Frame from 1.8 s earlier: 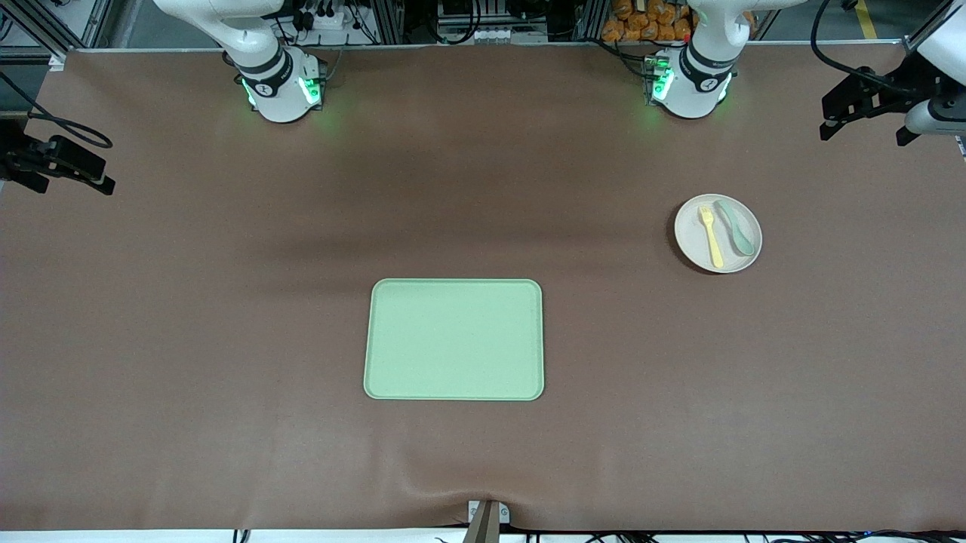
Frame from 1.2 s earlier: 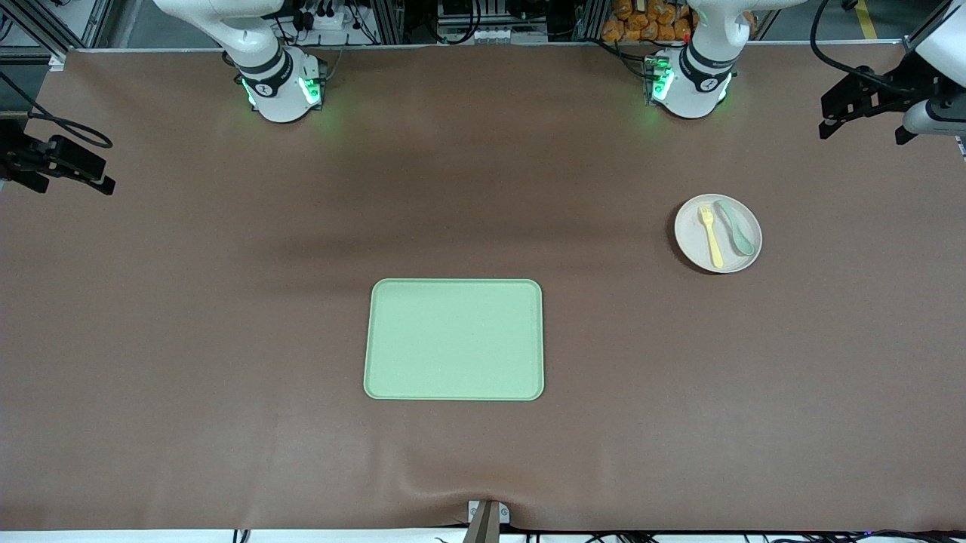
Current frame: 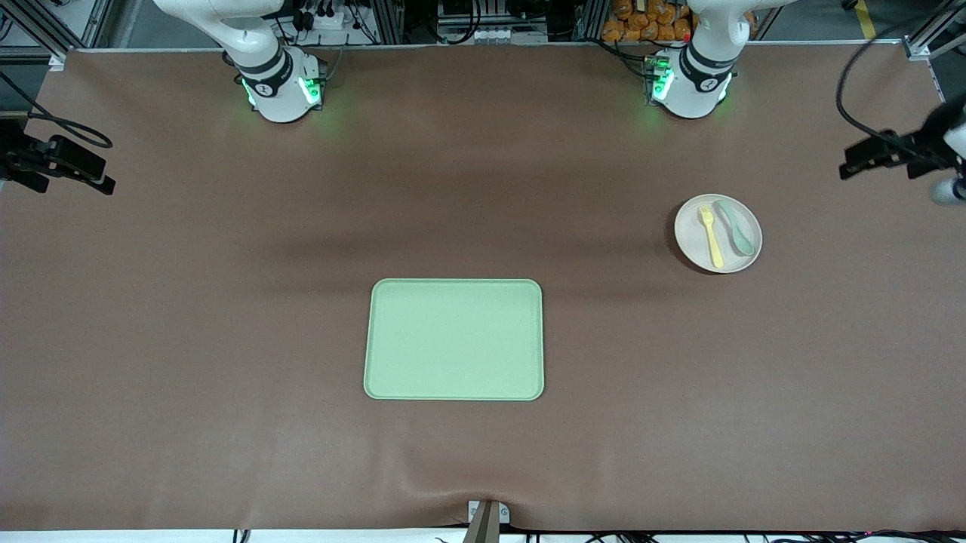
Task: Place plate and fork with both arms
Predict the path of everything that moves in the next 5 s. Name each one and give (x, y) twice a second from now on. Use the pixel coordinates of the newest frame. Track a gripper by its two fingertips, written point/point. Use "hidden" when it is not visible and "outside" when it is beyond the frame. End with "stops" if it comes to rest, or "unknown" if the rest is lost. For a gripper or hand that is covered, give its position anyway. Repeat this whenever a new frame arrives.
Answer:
round beige plate: (719, 234) (719, 234) (719, 234) (719, 234) (719, 234) (719, 234) (719, 234) (719, 231) (720, 228) (720, 232) (721, 253)
yellow fork: (711, 235) (711, 235) (711, 235) (711, 235) (711, 235) (711, 235) (711, 235) (712, 233) (713, 230) (713, 234) (709, 255)
pale green spoon: (737, 231) (737, 231) (737, 231) (737, 231) (737, 231) (737, 231) (737, 231) (738, 230) (740, 230) (742, 234) (745, 252)
robot's left gripper: (845, 176)/(906, 174) (847, 219)/(901, 214) (795, 238)/(840, 234) (770, 230)/(808, 223) (750, 233)/(785, 227) (754, 229)/(790, 224) (752, 226)/(789, 222) (747, 224)/(783, 220) (747, 225)/(767, 224) (755, 229)/(760, 229) (766, 243)/(768, 243)

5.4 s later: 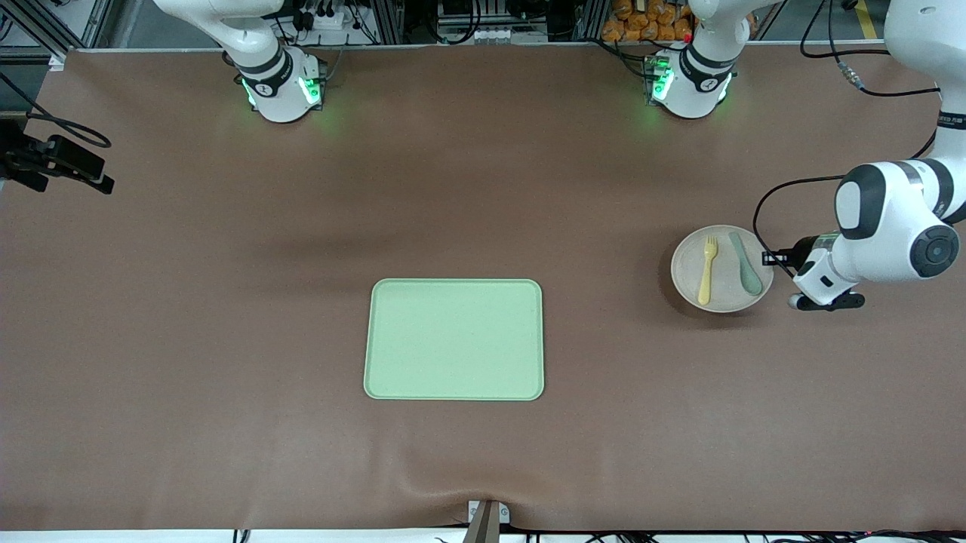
round beige plate: (722, 268) (683, 286) (613, 301) (542, 316) (492, 327) (475, 329) stops
yellow fork: (706, 270) (667, 285) (598, 299) (527, 315) (479, 325) (462, 328) stops
pale green spoon: (747, 265) (708, 284) (640, 298) (567, 313) (516, 322) (499, 324) stops
robot's left gripper: (765, 259)/(767, 259) (729, 277)/(732, 277) (659, 290)/(662, 289) (577, 307)/(579, 307) (531, 312)/(533, 311) (514, 315)/(516, 315) (507, 318)/(510, 317) (494, 329)/(521, 323) (524, 320)/(566, 311) (626, 314)/(673, 300) (695, 295)/(746, 280)
robot's right gripper: (48, 186)/(109, 188) (47, 186)/(109, 188) (47, 186)/(108, 188) (46, 186)/(108, 188) (46, 186)/(107, 188) (46, 186)/(107, 188) (46, 186)/(107, 188) (48, 187)/(109, 189) (66, 194)/(126, 194) (164, 240)/(219, 238) (291, 295)/(342, 300)

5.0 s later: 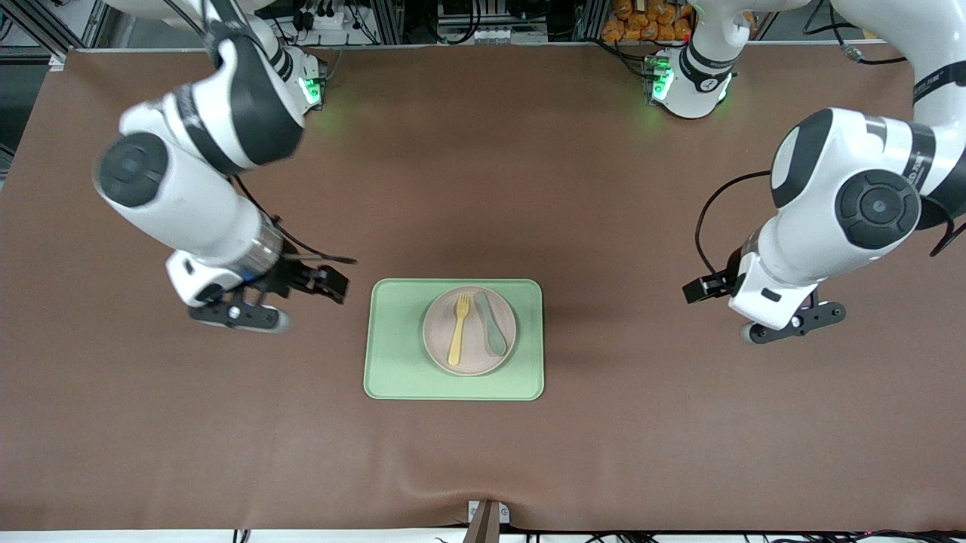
yellow fork: (457, 330) (457, 330) (457, 330) (457, 330) (457, 330) (457, 330) (457, 330) (455, 331) (441, 336) (409, 350) (398, 348)
robot's left gripper: (694, 296)/(744, 281) (724, 262)/(778, 250) (778, 205)/(841, 200) (817, 165)/(884, 168) (805, 169)/(870, 175) (811, 174)/(874, 183) (804, 172)/(867, 178) (792, 171)/(856, 176) stops
robot's right gripper: (287, 292)/(338, 297) (368, 338)/(413, 342) (412, 350)/(444, 351) (433, 334)/(462, 335) (443, 322)/(468, 322) (447, 318)/(470, 319) (451, 314)/(468, 314) (449, 313)/(460, 313) (441, 317)/(454, 318) (398, 333)/(411, 334) (392, 330)/(404, 330)

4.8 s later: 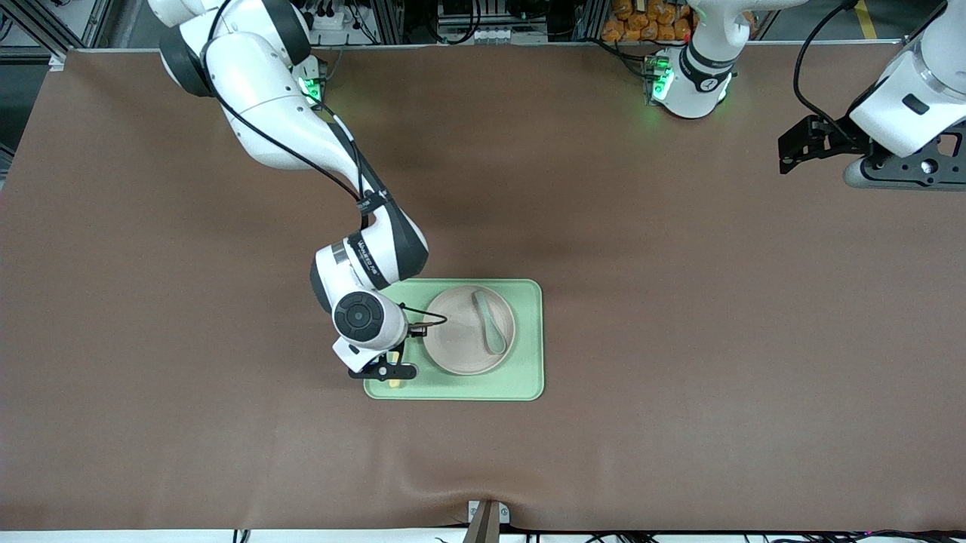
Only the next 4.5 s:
robot's right gripper: (393, 333)/(404, 333) (388, 329)/(408, 329) (351, 329)/(395, 332) (270, 315)/(316, 324) (195, 276)/(245, 285) (134, 217)/(189, 226) (125, 177)/(183, 183) (83, 192)/(145, 196) (73, 193)/(136, 197) (74, 193)/(138, 196)

